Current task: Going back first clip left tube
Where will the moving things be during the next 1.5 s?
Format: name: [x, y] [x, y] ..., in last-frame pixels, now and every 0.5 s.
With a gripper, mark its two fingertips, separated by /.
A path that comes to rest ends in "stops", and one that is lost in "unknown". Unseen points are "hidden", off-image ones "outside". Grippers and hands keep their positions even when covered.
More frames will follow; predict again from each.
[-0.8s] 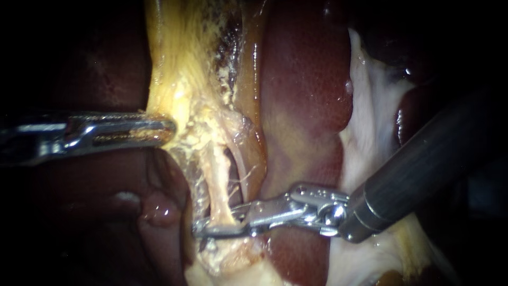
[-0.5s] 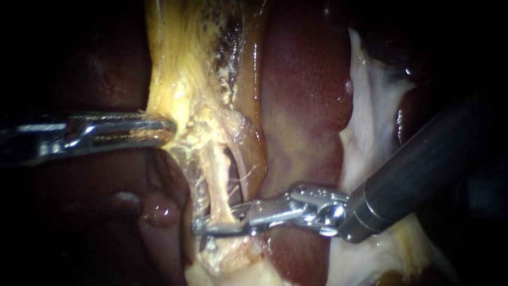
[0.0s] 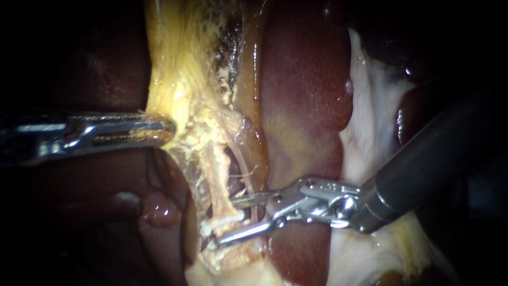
yellow gallbladder with ducts: [205, 99] [205, 99] [209, 101] [222, 103]
left gripper: [175, 125]/[171, 137] [174, 125]/[171, 137] [180, 125]/[177, 137] [208, 124]/[205, 135]
right gripper: [216, 203]/[214, 241] [257, 168]/[261, 216] [285, 139]/[291, 192] [291, 135]/[297, 190]

